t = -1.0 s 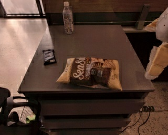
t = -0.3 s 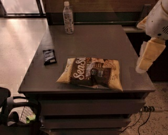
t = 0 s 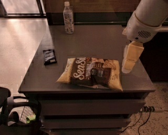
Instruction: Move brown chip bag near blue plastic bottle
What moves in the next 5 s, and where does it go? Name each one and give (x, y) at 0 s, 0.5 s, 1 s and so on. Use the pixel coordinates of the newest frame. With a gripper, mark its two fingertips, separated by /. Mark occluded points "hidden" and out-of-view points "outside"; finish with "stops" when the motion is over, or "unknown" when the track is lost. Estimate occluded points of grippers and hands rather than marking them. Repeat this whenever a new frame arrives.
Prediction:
brown chip bag: (92, 73) (92, 73) (92, 73) (90, 73) (88, 73) (87, 73) (90, 70) (98, 62) (112, 47) (117, 33) (116, 23)
robot gripper: (125, 71)/(123, 33) (114, 80)/(112, 46) (103, 91)/(102, 58) (100, 89)/(100, 63) (97, 86)/(98, 68) (95, 83)/(97, 73) (98, 78)/(100, 69) (105, 69)/(107, 61) (118, 53)/(120, 45) (122, 40)/(124, 32) (120, 29)/(121, 22)

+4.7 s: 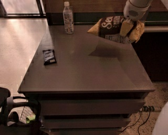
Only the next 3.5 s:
brown chip bag: (118, 30) (115, 19) (111, 14) (107, 13) (103, 16) (99, 18) (99, 20) (98, 29)
robot gripper: (122, 36)/(124, 29) (119, 25)/(120, 19) (115, 21)/(117, 15) (111, 21)/(113, 15) (107, 24)/(109, 18) (103, 26)/(106, 20) (103, 27)/(105, 21) (101, 31)/(104, 23)

